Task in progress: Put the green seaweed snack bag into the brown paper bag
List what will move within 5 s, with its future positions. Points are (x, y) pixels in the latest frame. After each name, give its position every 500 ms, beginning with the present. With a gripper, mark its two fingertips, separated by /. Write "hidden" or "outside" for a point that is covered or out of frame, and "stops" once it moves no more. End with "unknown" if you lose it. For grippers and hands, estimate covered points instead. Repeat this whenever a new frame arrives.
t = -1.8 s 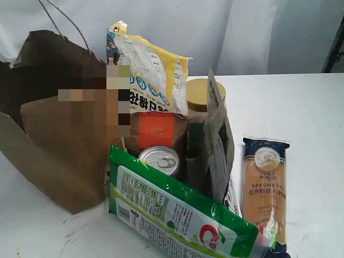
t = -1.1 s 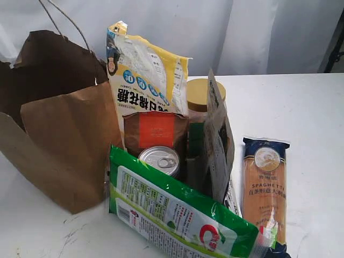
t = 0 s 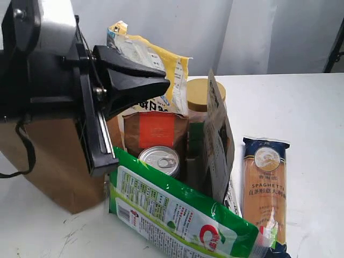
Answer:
green seaweed snack bag: (183, 215) (183, 215) (183, 215) (183, 215) (183, 215) (183, 215) (183, 215) (183, 215) (180, 215) (166, 216) (145, 202)
black robot gripper: (170, 84)/(166, 74) (153, 59)/(148, 50) (141, 110)/(136, 100) (128, 161)/(124, 150) (142, 204)/(144, 161) (148, 232)/(158, 169) (156, 238)/(169, 175) (165, 244)/(179, 187) (171, 248)/(184, 202) (178, 226)/(180, 211) (166, 203)/(166, 195)

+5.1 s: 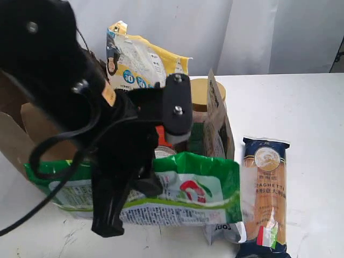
green seaweed snack bag: (138, 190) (105, 145) (62, 97) (42, 60) (8, 16) (2, 24) (11, 11) (32, 16) (49, 26) (58, 40) (64, 59)
brown paper bag: (59, 121) (59, 121) (59, 121) (59, 121) (59, 121) (59, 121) (59, 121) (62, 119) (64, 117) (65, 114) (66, 114)
white cat food pouch: (218, 155) (218, 155) (207, 160) stops
black robot gripper: (162, 191)/(161, 183) (120, 139)/(117, 131) (65, 96)/(62, 88) outside outside outside outside outside (72, 7)/(67, 3) (79, 11)/(74, 5) (83, 16)/(78, 9)

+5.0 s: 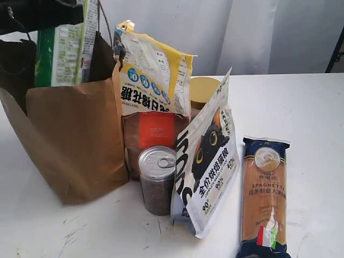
green seaweed snack bag: (64, 59) (40, 112) (36, 122) stops
brown paper bag: (66, 114) (57, 118) stops
black robot gripper: (83, 16)/(78, 9) (84, 21)/(89, 8) outside outside outside outside outside outside outside outside outside

